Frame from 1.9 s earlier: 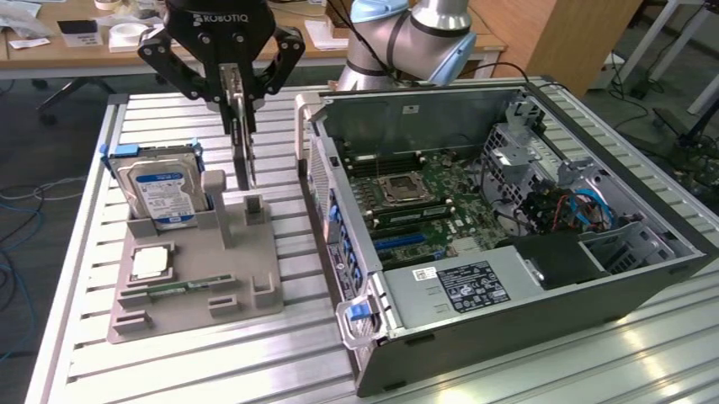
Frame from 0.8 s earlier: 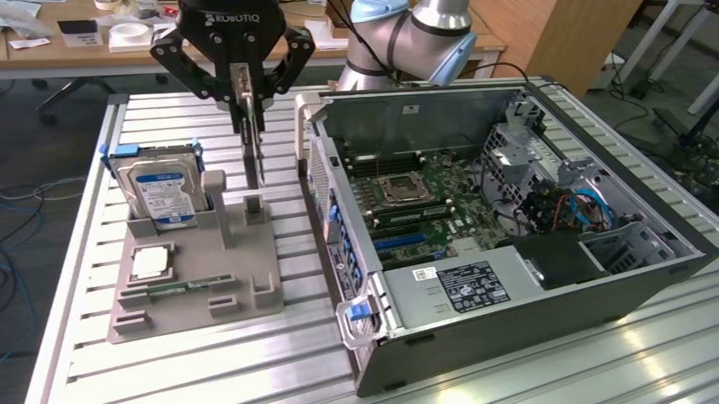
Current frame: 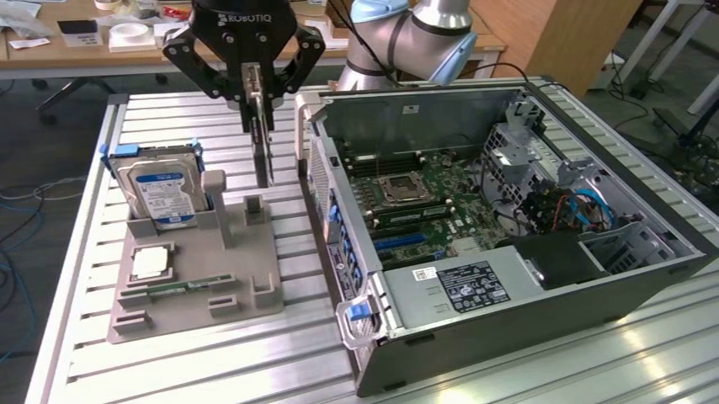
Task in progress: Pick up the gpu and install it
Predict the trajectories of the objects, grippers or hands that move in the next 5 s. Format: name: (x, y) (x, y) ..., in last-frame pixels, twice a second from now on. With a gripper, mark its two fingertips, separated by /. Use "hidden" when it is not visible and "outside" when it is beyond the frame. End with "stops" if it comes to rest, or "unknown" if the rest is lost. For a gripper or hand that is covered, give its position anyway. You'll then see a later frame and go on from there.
graphics card: (259, 128) (265, 128) (272, 127) (278, 127) (286, 126) (293, 126) (301, 126) (308, 125) (314, 125) (321, 124) (327, 123)
gripper: (267, 126)/(249, 127) (272, 126)/(255, 127) (277, 125)/(261, 126) (284, 125)/(267, 126) (290, 124)/(274, 125) (298, 123)/(282, 124) (305, 123)/(289, 124) (311, 122)/(296, 123) (317, 122)/(302, 123) (323, 121)/(307, 122) (329, 121)/(314, 122)

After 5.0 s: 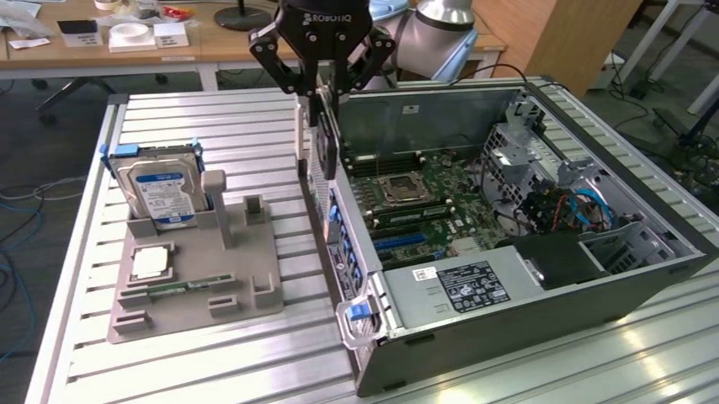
graphics card: (327, 123) (333, 123) (340, 123) (347, 123) (353, 122) (358, 122) (364, 121) (370, 121) (375, 120) stops
gripper: (329, 121)/(314, 122) (336, 120)/(320, 121) (342, 119)/(327, 121) (348, 119)/(332, 120) (353, 118)/(338, 119) (358, 118)/(343, 119) (370, 117)/(355, 118) (373, 117)/(358, 118) (376, 117)/(361, 118) (379, 116)/(364, 117) (382, 116)/(367, 117)

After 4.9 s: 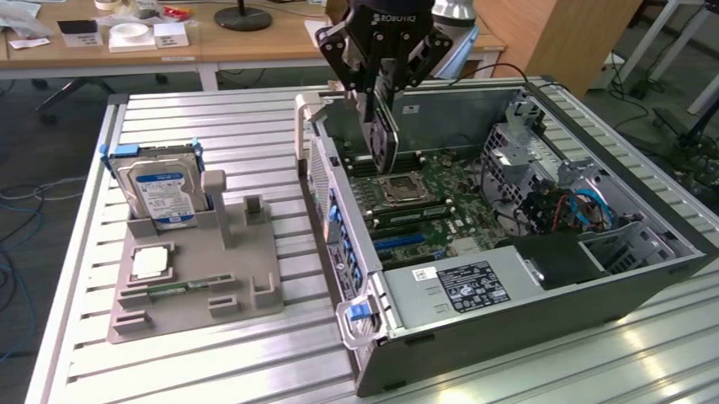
graphics card: (380, 119) (383, 119) (385, 119) (388, 119) (391, 118) (395, 118) (398, 118) (403, 117) (407, 117) (411, 116) (416, 116)
gripper: (381, 116)/(366, 117) (384, 116)/(369, 117) (386, 116)/(372, 117) (389, 115)/(375, 116) (393, 115)/(379, 116) (396, 115)/(382, 116) (400, 114)/(386, 115) (404, 114)/(390, 115) (409, 114)/(395, 115) (414, 113)/(400, 114) (418, 113)/(405, 114)

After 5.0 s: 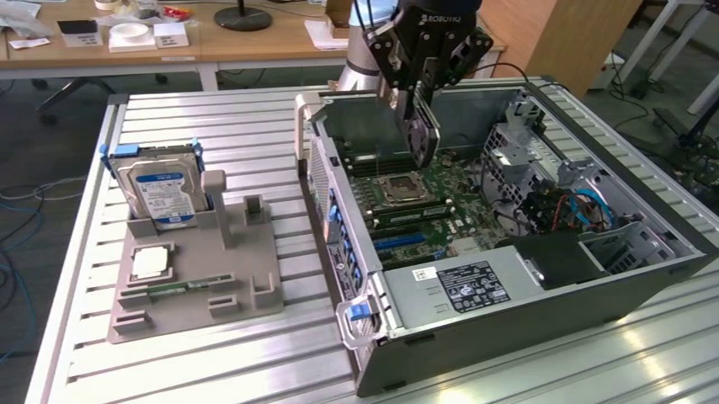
graphics card: (416, 116) (419, 116) (423, 115) (428, 114) (434, 114) (439, 113) (446, 112) (453, 111) (460, 110) (468, 109) (476, 108)
gripper: (418, 113)/(405, 114) (422, 112)/(409, 113) (426, 112)/(413, 113) (431, 112)/(418, 113) (439, 111)/(426, 112) (445, 110)/(432, 111) (451, 110)/(438, 111) (457, 109)/(444, 110) (466, 109)/(454, 109) (475, 108)/(463, 109) (484, 107)/(472, 108)

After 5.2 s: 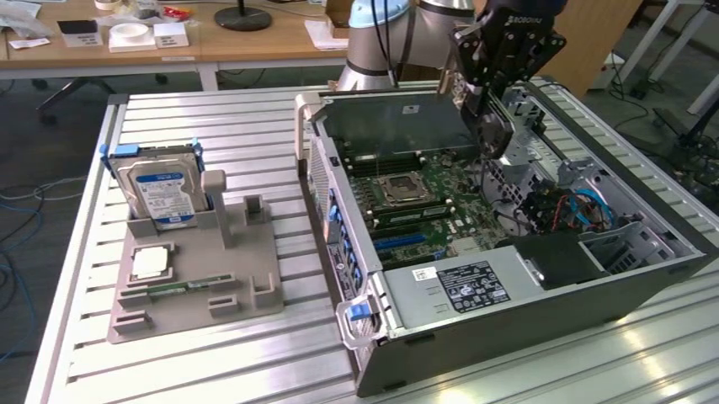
graphics card: (477, 108) (483, 106) (490, 106) (497, 105) (502, 104) (504, 103) stops
gripper: (487, 107)/(475, 108) (494, 106)/(482, 107) (501, 106)/(489, 107) (507, 105)/(495, 106) (513, 104)/(502, 105) (517, 104)/(506, 105) stops

